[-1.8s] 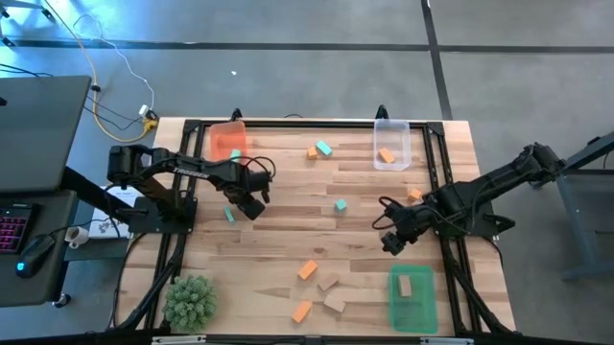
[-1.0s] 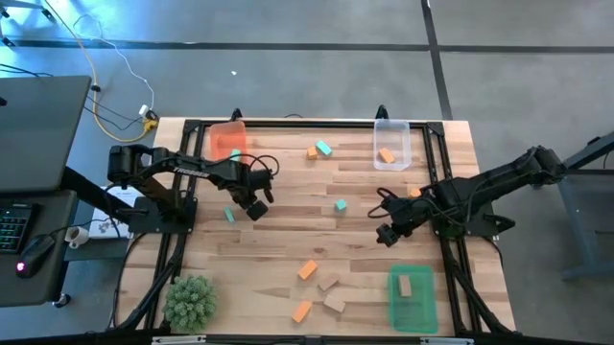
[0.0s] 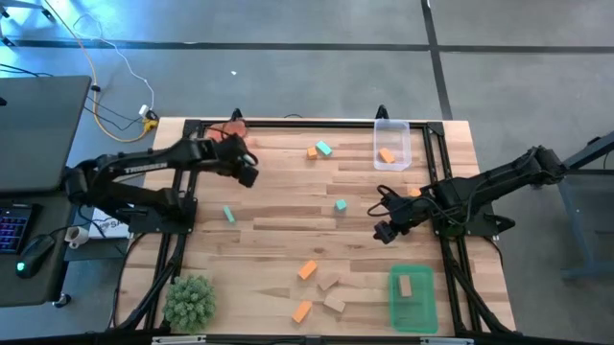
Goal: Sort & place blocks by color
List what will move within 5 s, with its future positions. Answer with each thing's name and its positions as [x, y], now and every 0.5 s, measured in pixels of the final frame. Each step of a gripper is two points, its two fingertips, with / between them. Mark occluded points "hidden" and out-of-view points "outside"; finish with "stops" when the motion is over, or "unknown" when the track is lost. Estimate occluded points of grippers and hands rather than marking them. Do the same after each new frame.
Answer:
robot's left gripper: [244, 168]/[244, 168] [231, 154]/[231, 154] [230, 155]/[232, 156] [233, 160]/[239, 162] [246, 155]/[252, 158] [250, 176]/[255, 180] [249, 188]/[253, 191] stops
robot's right gripper: [374, 237]/[382, 233] [360, 214]/[368, 211] [344, 167]/[350, 163] [342, 171]/[343, 165] [349, 189]/[342, 180] [366, 184]/[356, 170] [335, 215]/[329, 199] [324, 243]/[316, 224] [318, 268]/[309, 252] [312, 277]/[302, 262] [312, 279]/[303, 265]

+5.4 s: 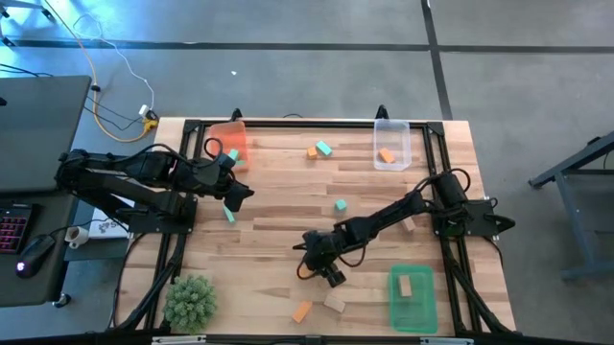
orange block: [307, 269] [304, 265] [304, 237] hidden hidden hidden hidden hidden [400, 152] hidden hidden
robot's left gripper: [249, 189]/[254, 193] [249, 189]/[254, 193] [249, 184]/[253, 190] [250, 183]/[253, 191] [251, 171]/[255, 180] [248, 155]/[252, 163] [243, 145]/[249, 151] [244, 147]/[250, 153] [246, 151]/[251, 157] [248, 154]/[254, 164] [253, 168]/[258, 177]
robot's right gripper: [313, 276]/[307, 267] [310, 270]/[308, 264] [308, 235]/[309, 228] [326, 176]/[332, 172] [365, 136]/[371, 134] [390, 133]/[397, 131] [391, 146]/[397, 145] [389, 152]/[396, 151] [385, 150]/[395, 148] [371, 139]/[380, 137] [356, 146]/[366, 144]

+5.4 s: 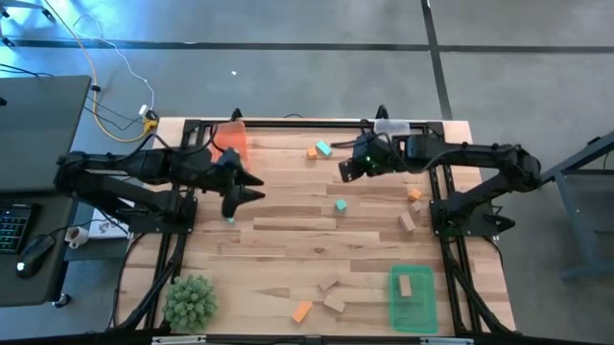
robot's left gripper: [264, 184]/[265, 195] [266, 190]/[264, 203] [273, 205]/[275, 220] [276, 235]/[282, 248] [276, 262]/[283, 274] [284, 280]/[291, 292] [299, 267]/[306, 280] [300, 277]/[309, 289] [299, 286]/[307, 298] [297, 298]/[306, 310] [295, 302]/[303, 314]
robot's right gripper: [345, 168]/[355, 165] [337, 175]/[346, 172] [339, 173]/[348, 170] [342, 175]/[351, 171] [343, 175]/[353, 171] [343, 181]/[352, 176] stops

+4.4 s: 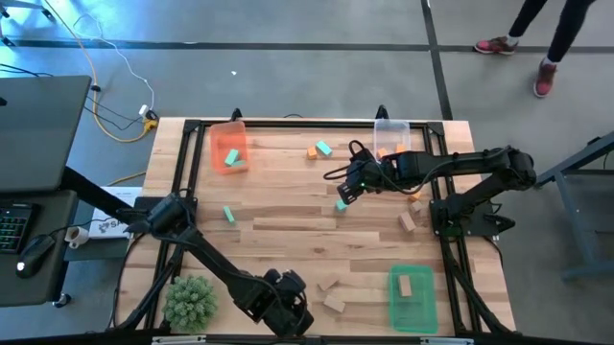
orange block: hidden [302, 310] [302, 310] [302, 310] [301, 310] [299, 310] hidden hidden [324, 245] [324, 247] [328, 239]
robot's left gripper: [298, 295]/[306, 307] [295, 302]/[303, 314] [297, 305]/[305, 316] [293, 304]/[301, 316] [291, 300]/[298, 312] [294, 299]/[297, 305] [296, 293]/[298, 299] [302, 264]/[304, 271] [315, 245]/[315, 252] [318, 245]/[317, 250] [330, 247]/[327, 249]
robot's right gripper: [347, 182]/[356, 177] [347, 182]/[356, 177] [347, 182]/[356, 177] [347, 182]/[356, 177] [347, 182]/[356, 176] [347, 183]/[356, 177] [341, 202]/[348, 194] [341, 222]/[344, 212] [350, 229]/[351, 217] [348, 233]/[347, 221] [342, 235]/[341, 221]

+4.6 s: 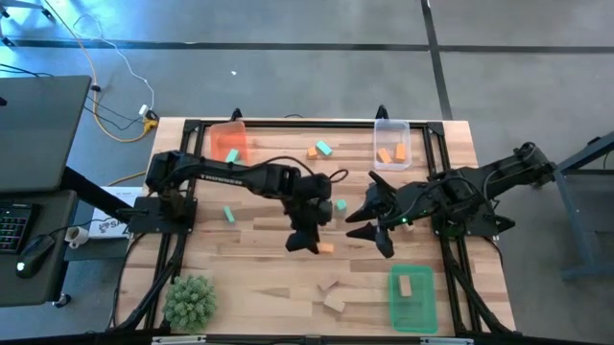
orange block: [324, 247] [329, 237] [334, 227] [339, 219] [345, 218] [351, 218] [368, 196] hidden hidden hidden hidden
robot's left gripper: [319, 246]/[317, 251] [332, 244]/[330, 247] [336, 229]/[334, 231] [336, 229]/[334, 230] [338, 227]/[336, 229] [345, 214]/[341, 219] [334, 187]/[333, 194] [319, 170]/[321, 178] [305, 145]/[308, 155] [291, 138]/[296, 148] [287, 141]/[292, 150]
robot's right gripper: [347, 234]/[347, 222] [342, 237]/[340, 223] [343, 238]/[341, 224] [342, 230]/[342, 220] [342, 227]/[342, 224] [351, 219]/[351, 217] [373, 189]/[375, 187] [394, 151]/[396, 150] [394, 142]/[395, 141] [390, 145]/[392, 145] [388, 151]/[393, 150]

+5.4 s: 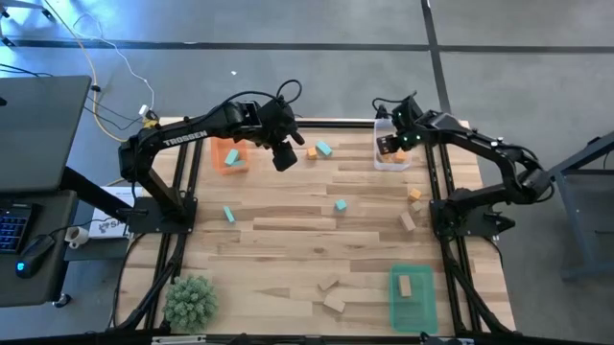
robot's left gripper: [286, 139]/[290, 148] [286, 139]/[290, 149] [285, 140]/[288, 150] [287, 143]/[290, 153] [288, 145]/[290, 156] [288, 145]/[290, 156] [288, 145]/[290, 156] [289, 148]/[291, 158] [290, 147]/[292, 158] [292, 146]/[295, 156] [295, 153]/[298, 163]
robot's right gripper: [386, 147]/[394, 145] [379, 171]/[387, 169] [384, 204]/[393, 200] [396, 216]/[408, 211] [401, 225]/[413, 220] [403, 227]/[411, 225] [391, 227]/[397, 226] [382, 247]/[387, 245] [392, 289]/[398, 288] [412, 297]/[419, 295] [417, 289]/[426, 287]

